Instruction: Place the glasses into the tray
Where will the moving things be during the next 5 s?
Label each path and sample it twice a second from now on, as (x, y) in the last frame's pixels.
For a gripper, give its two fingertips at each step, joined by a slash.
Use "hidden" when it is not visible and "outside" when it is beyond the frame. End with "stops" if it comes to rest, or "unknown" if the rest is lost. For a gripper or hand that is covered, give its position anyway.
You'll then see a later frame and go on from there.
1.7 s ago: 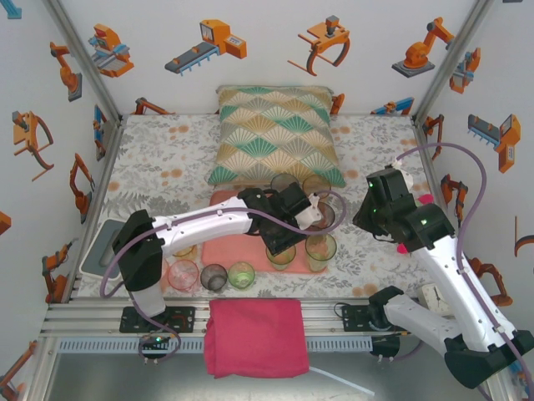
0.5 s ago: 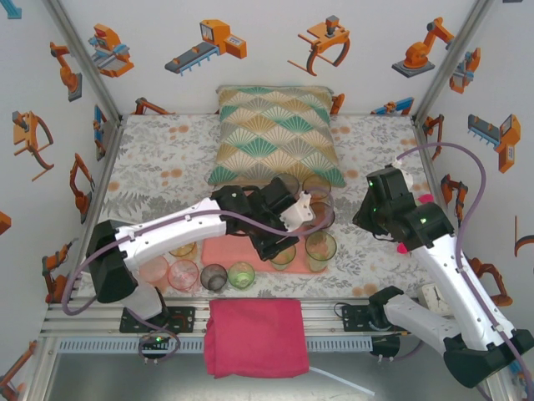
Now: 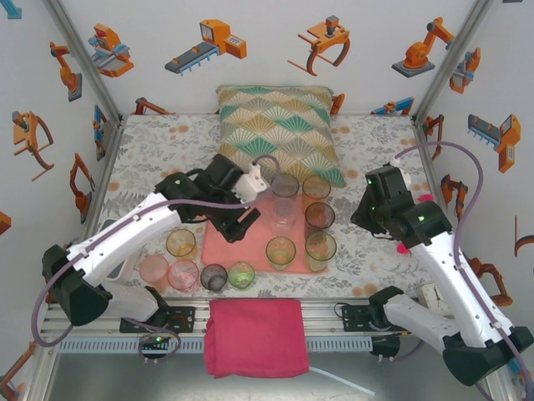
amber glass: (182, 246) (182, 246) (182, 246) (182, 246) (182, 246) (182, 246) (182, 246) (182, 246) (183, 242) (185, 224) (192, 208)
robot's left gripper: (239, 210)/(251, 226) (186, 193)/(206, 203) (180, 204)/(197, 216) (177, 211)/(193, 224) (176, 213)/(188, 223) (179, 217)/(188, 225) (180, 220)/(187, 227) (181, 221)/(186, 225) (181, 220)/(184, 223) (181, 214)/(182, 215) (188, 184)/(189, 185)

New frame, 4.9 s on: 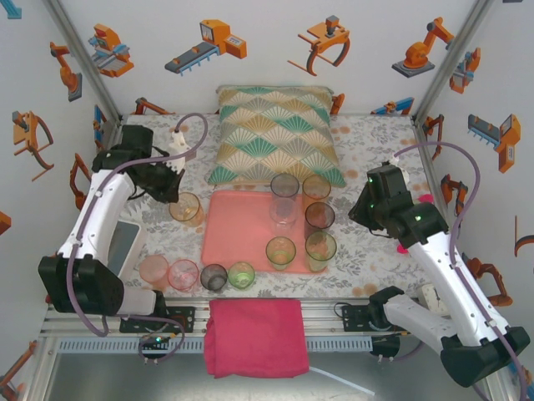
amber glass: (187, 210) (212, 201) (236, 193) (249, 191) (254, 193) stops
robot's left gripper: (182, 188)/(184, 189) (213, 170)/(215, 171) (239, 169)/(240, 170) (252, 173)/(253, 174) (260, 174)/(261, 175) (259, 175)/(259, 176) (257, 175)/(259, 178) (255, 172)/(260, 178) (250, 161)/(260, 173) (216, 154)/(232, 177) (160, 207)/(179, 228)

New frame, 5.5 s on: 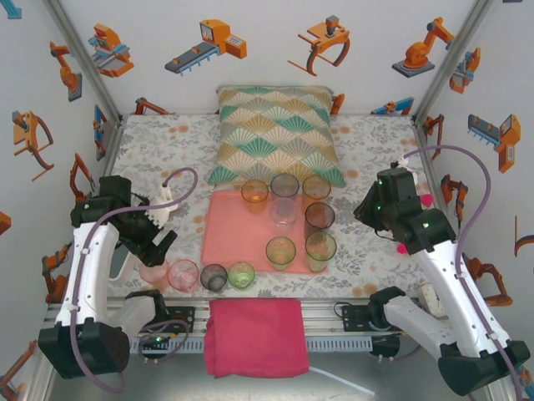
frosted pink glass: (155, 272) (155, 272) (155, 272) (155, 272) (155, 265) (154, 257) (154, 250) (158, 216) (197, 203) (231, 204) (248, 211)
robot's left gripper: (153, 233)/(169, 250) (151, 236)/(164, 249) (154, 240)/(165, 250) (157, 244)/(164, 251) (158, 245)/(162, 249) (158, 243)/(160, 245) (152, 229)/(154, 231) (148, 192)/(151, 194) (195, 177)/(197, 179) (235, 184)/(237, 186) (251, 189)/(253, 192)

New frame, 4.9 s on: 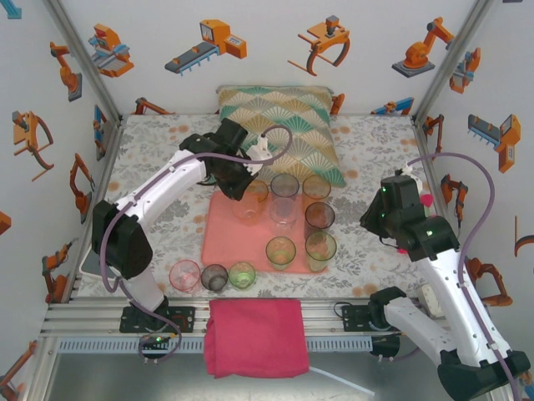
frosted pink glass: (247, 210) (253, 218) (254, 221) stops
robot's left gripper: (249, 188)/(251, 190) (256, 197)/(258, 199) (257, 200)/(259, 203) (258, 203)/(260, 205) (258, 203)/(260, 206) (256, 202)/(260, 209) (252, 199)/(259, 209) (248, 198)/(257, 210) (239, 190)/(250, 206) (214, 179)/(232, 199) (201, 181)/(223, 202)

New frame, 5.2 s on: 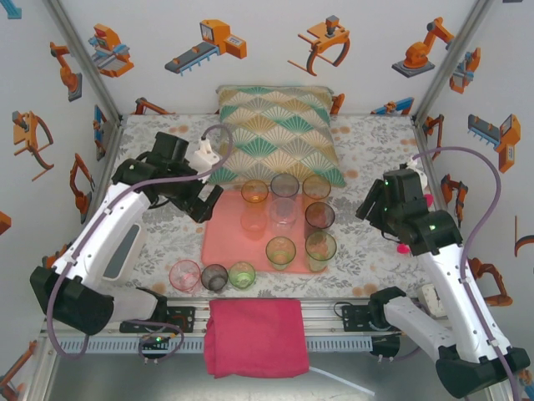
robot's left gripper: (194, 185)/(217, 205) (174, 205)/(197, 222) (170, 235)/(189, 254) (172, 243)/(186, 259) (177, 243)/(188, 257) (182, 244)/(190, 257) (184, 246)/(190, 256) (185, 248)/(190, 255) (186, 249)/(189, 253) (185, 251)/(187, 253) (183, 247)/(184, 248)

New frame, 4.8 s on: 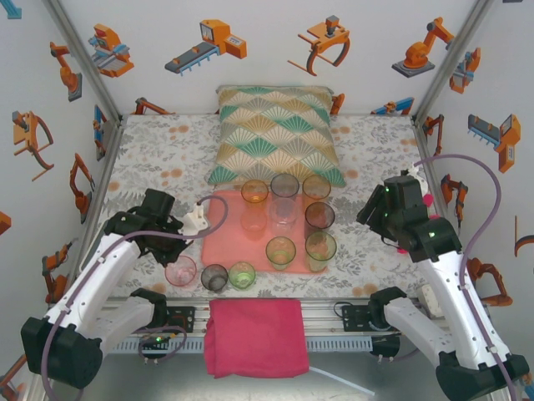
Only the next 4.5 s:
clear red glass: (181, 272) (182, 254) (184, 232) (199, 226) (214, 228) (225, 232) (231, 235) (237, 238) (239, 241) (241, 242)
robot's left gripper: (184, 250)/(185, 251) (181, 237)/(182, 238) (185, 210)/(187, 211) (200, 206)/(201, 207) (218, 207)/(219, 209) (234, 213)/(234, 215) (240, 217)/(241, 218) (242, 218)/(243, 219) (244, 220)/(245, 221) (246, 222)/(247, 224)

